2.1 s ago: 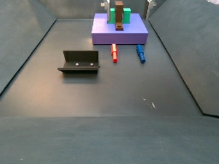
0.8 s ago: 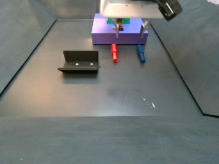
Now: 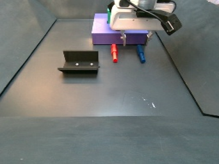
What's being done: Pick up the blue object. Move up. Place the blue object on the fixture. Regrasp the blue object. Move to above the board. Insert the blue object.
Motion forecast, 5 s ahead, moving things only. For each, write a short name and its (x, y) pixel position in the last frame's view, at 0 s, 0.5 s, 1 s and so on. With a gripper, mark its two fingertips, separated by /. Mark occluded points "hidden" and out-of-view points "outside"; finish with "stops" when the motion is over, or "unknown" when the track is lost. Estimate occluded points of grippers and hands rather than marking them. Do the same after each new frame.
blue peg: (141, 53) (141, 53) (141, 53) (140, 53) (141, 53) (141, 54) (141, 48) (140, 41) (130, 41) (118, 39) (108, 36)
gripper: (124, 44)/(144, 44) (127, 46)/(147, 46) (128, 49)/(147, 49) (132, 48)/(141, 48) (134, 49)/(143, 49) (134, 50)/(143, 50) (134, 40)/(144, 40) (132, 36)/(142, 37) (123, 34)/(133, 35) (111, 32)/(122, 32) (102, 28)/(113, 28)

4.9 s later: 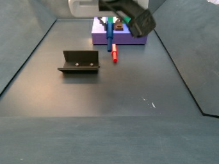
blue peg: (109, 36) (102, 36) (91, 34) (84, 39) (83, 46) (82, 52) stops
gripper: (103, 28)/(114, 28) (95, 26)/(107, 26) (85, 22)/(97, 22) (77, 29)/(89, 29) (78, 38)/(89, 38) (75, 43)/(86, 44) (75, 44)/(86, 44) (74, 43)/(85, 44) (74, 43)/(85, 44) (68, 43)/(92, 44) (67, 38)/(92, 40)

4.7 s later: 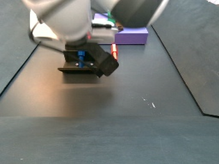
gripper: (68, 42)/(93, 44) (63, 37)/(89, 39) (53, 36)/(80, 38) (55, 34)/(82, 34) (57, 29)/(84, 30) (59, 31)/(85, 31) (64, 40)/(89, 40) (64, 46)/(89, 46) (67, 49)/(92, 49) (75, 50)/(86, 50) (73, 49)/(85, 49)

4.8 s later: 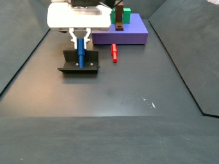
blue peg: (81, 52) (80, 46) (79, 40) (79, 35) hidden hidden hidden hidden hidden hidden hidden
gripper: (74, 49)/(85, 49) (74, 48)/(85, 48) (77, 49)/(88, 49) (71, 21)/(84, 22) outside outside outside outside outside outside outside

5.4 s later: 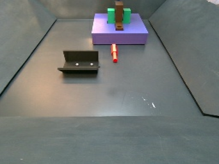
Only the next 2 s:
blue peg: (117, 2) (117, 3) (117, 6) (116, 10) (116, 10)
gripper: outside outside (113, 0)/(121, 0) (111, 6)/(119, 6) (112, 8)/(119, 8)

